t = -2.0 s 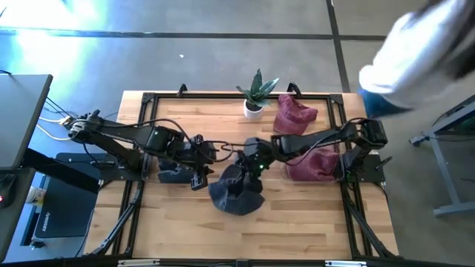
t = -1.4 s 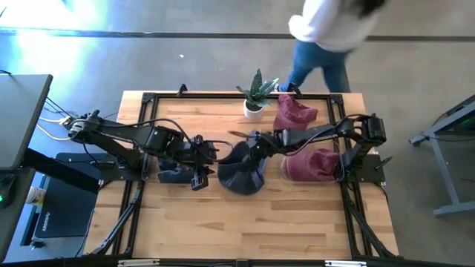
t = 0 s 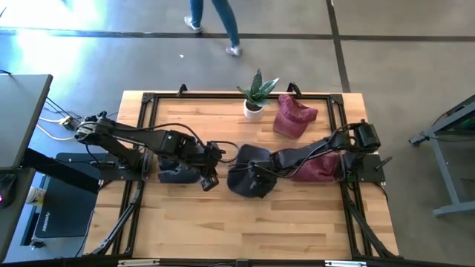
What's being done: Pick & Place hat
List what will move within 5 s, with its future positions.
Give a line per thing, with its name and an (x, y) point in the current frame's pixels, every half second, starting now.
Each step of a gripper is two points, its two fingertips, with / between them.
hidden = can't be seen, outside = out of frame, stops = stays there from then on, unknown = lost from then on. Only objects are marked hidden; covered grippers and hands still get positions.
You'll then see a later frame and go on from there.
dark blue cap: (251, 171) (252, 172) (252, 172) (251, 167) (254, 164) (261, 163) (255, 176) (250, 181) (251, 183) (253, 182) (255, 180)
robot's left gripper: (215, 168)/(218, 174) (217, 168)/(219, 175) (213, 172)/(216, 179) (217, 172)/(218, 179) (241, 174)/(239, 183) (244, 170)/(241, 186) (242, 181)/(240, 186) (238, 192)/(238, 192) (239, 186)/(239, 187) (242, 185)/(241, 186) (241, 177)/(236, 189)
robot's right gripper: (260, 180)/(260, 179) (255, 192)/(256, 188) (260, 199)/(256, 190) (257, 188)/(257, 187) (253, 176)/(253, 175) (247, 175)/(247, 174) (248, 178)/(248, 177) (256, 183)/(254, 175) (251, 179)/(250, 168) (250, 184)/(250, 183) (255, 189)/(254, 188)

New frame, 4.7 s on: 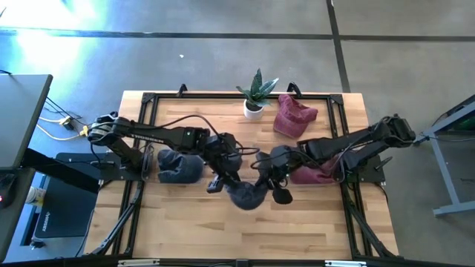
dark blue cap: (255, 182) (255, 179) (256, 181) (258, 186) (258, 187) (258, 180) (258, 179) (258, 179) (256, 179) (251, 176) (231, 165)
robot's left gripper: (240, 181)/(238, 186) (246, 179)/(242, 192) (245, 178)/(243, 186) (233, 190)/(233, 190) (230, 196)/(229, 197) (241, 170)/(236, 180) (257, 170)/(252, 180) (256, 165)/(253, 176) (255, 174)/(251, 184) (254, 179)/(253, 179) (243, 152)/(243, 152)
robot's right gripper: (255, 191)/(254, 190) (254, 185)/(253, 184) (253, 182)/(253, 182) (259, 184)/(259, 184) (261, 180)/(261, 180) (259, 175)/(259, 175) (258, 174)/(258, 173) (257, 172)/(257, 172) (258, 173)/(258, 172) (258, 168)/(257, 164) (271, 138)/(271, 130)

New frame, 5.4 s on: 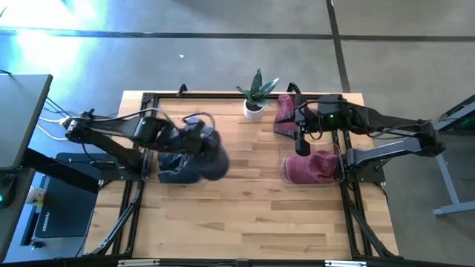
dark blue cap: (205, 155) (177, 145) (180, 153) (182, 158) (181, 160) (181, 161) (181, 161) (180, 163) (179, 164) (179, 163) (179, 160)
robot's left gripper: (215, 144)/(215, 144) (180, 133)/(180, 133) (185, 146)/(185, 146) (180, 149)/(180, 149) (159, 156)/(166, 158) (164, 168)/(170, 172) (167, 180)/(167, 180) (171, 181)/(171, 181) (180, 139)/(180, 139) (171, 152)/(171, 152) (183, 159)/(183, 159)
robot's right gripper: (275, 132)/(275, 123) (273, 129)/(273, 121) (272, 126)/(273, 118) (272, 125)/(272, 117) (272, 125)/(272, 117) (272, 125)/(272, 117) (272, 125)/(272, 117) (271, 124)/(272, 116) (267, 125)/(267, 117) (265, 132)/(265, 125) (265, 132)/(265, 125)

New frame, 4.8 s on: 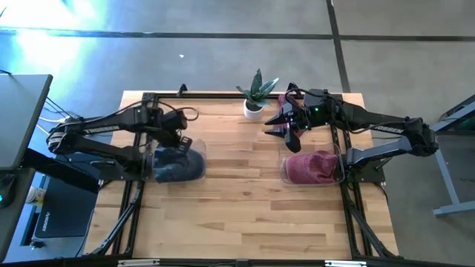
robot's left gripper: (179, 146)/(179, 146) (173, 174)/(173, 174) (172, 175)/(172, 175) (177, 154)/(177, 154) (179, 155)/(179, 155) (218, 141)/(218, 141) (239, 159)/(239, 159) stops
robot's right gripper: (265, 132)/(265, 124) (265, 132)/(265, 124) (265, 130)/(265, 122) (265, 127)/(265, 120) (272, 125)/(273, 118) (298, 128)/(302, 124) (289, 136)/(288, 125) (286, 135)/(286, 124) (283, 139)/(282, 127) (287, 135)/(287, 123) (281, 136)/(281, 125)

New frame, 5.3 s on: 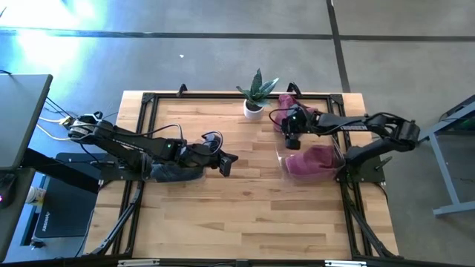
maroon cap: (311, 163) (310, 165) (310, 162) (309, 161) (307, 161) (305, 167) (301, 175) stops
clear plastic bin: (310, 159) (309, 163) (309, 159) (308, 158) (307, 158) (304, 164) (300, 172) stops
robot's right gripper: (282, 133)/(283, 121) (287, 136)/(289, 124) (281, 135)/(282, 124) (287, 136)/(288, 124) (289, 131)/(291, 119) (317, 136)/(321, 126) (327, 153)/(330, 150) (323, 141)/(325, 140) (295, 127)/(297, 122) (288, 135)/(287, 122) (287, 134)/(288, 121)

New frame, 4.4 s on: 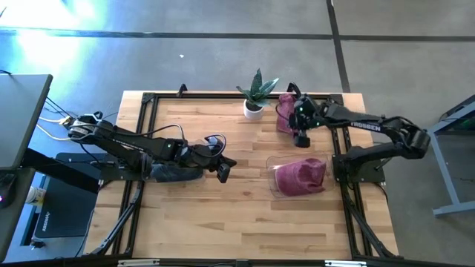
maroon cap: (296, 115) (297, 115) (297, 113) (298, 112) (294, 120) (275, 128) (264, 110) (264, 108) (264, 107) (262, 119) (259, 135)
robot's left gripper: (237, 163)/(237, 163) (237, 163)/(237, 163) (237, 162)/(237, 162) (238, 160)/(238, 160) (243, 148)/(243, 148) (253, 134)/(253, 134) (254, 118)/(254, 118) (261, 99)/(261, 99) (259, 113)/(259, 113) (269, 101)/(269, 101) (255, 134)/(255, 134)
robot's right gripper: (289, 134)/(289, 121) (287, 136)/(287, 123) (291, 129)/(292, 120) (295, 113)/(295, 113) (303, 107)/(303, 107) (294, 105)/(294, 105) (287, 88)/(287, 88) (285, 95)/(285, 95) (288, 87)/(288, 86) (285, 102)/(284, 102) (290, 93)/(290, 93)

